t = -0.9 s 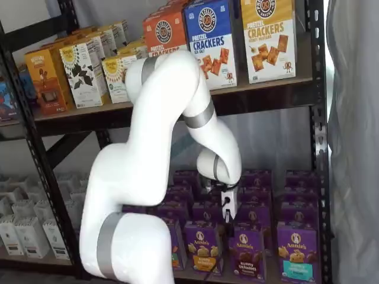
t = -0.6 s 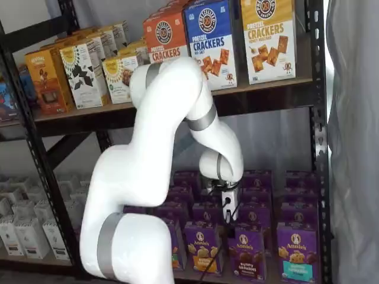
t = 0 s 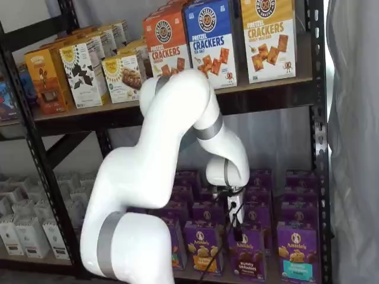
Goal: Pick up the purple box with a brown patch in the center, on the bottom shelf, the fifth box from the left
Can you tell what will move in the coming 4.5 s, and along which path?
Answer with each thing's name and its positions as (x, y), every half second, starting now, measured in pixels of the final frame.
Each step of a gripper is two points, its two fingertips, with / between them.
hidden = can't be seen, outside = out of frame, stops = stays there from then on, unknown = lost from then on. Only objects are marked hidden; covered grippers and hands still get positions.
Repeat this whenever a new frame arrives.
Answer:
purple Annie's box with brown patch: (247, 252) (247, 252) (247, 252) (247, 252) (247, 252) (247, 252) (247, 251) (243, 254) (238, 256) (234, 258)
gripper: (238, 238)/(241, 218) (241, 242)/(243, 223) (241, 244)/(243, 225) (241, 244)/(243, 228) (241, 243)/(243, 229) (242, 241)/(243, 232) (241, 241)/(242, 233) (240, 240)/(241, 233) (236, 242)/(237, 235) (229, 245)/(230, 238)

